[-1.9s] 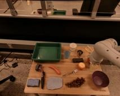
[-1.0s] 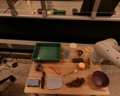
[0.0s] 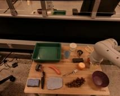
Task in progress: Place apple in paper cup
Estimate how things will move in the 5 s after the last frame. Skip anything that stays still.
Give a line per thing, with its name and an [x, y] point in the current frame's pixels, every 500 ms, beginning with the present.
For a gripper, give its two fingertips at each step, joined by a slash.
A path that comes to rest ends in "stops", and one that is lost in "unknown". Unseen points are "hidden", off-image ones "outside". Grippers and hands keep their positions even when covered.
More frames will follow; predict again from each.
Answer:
robot's right gripper: [91, 70]/[87, 57] [91, 70]/[87, 57] [87, 69]/[84, 56] [85, 69]/[82, 57] [84, 69]/[81, 57] [83, 70]/[80, 58] [83, 73]/[80, 61] [83, 73]/[80, 61] [84, 72]/[81, 60] [84, 72]/[81, 61] [83, 71]/[81, 60]

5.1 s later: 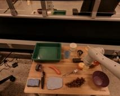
yellow-red apple: [82, 66] [82, 66] [81, 66] [83, 64] [82, 59] [78, 54] [77, 51] [77, 50] [76, 48] [74, 47] [74, 46]
robot's right gripper: [83, 71]/[81, 60] [83, 71]/[81, 61] [82, 70]/[81, 63] [82, 65]/[82, 64] [83, 58]/[83, 57] [76, 53]/[76, 51] [77, 50]/[77, 48] [77, 50]/[77, 48] [75, 48]/[75, 47] [74, 46]/[74, 45] [74, 46]/[74, 44]

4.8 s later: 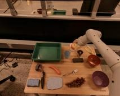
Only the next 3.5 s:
yellow-red apple: [74, 46] [73, 45] [73, 44] [73, 43] [73, 42] stops
robot's right gripper: [74, 46]/[74, 45] [73, 45]/[73, 44] [73, 43]/[72, 42] [72, 43]/[72, 42] [73, 42]/[72, 41] [72, 43]/[72, 40] [73, 46]/[72, 36] [73, 47]/[72, 36]

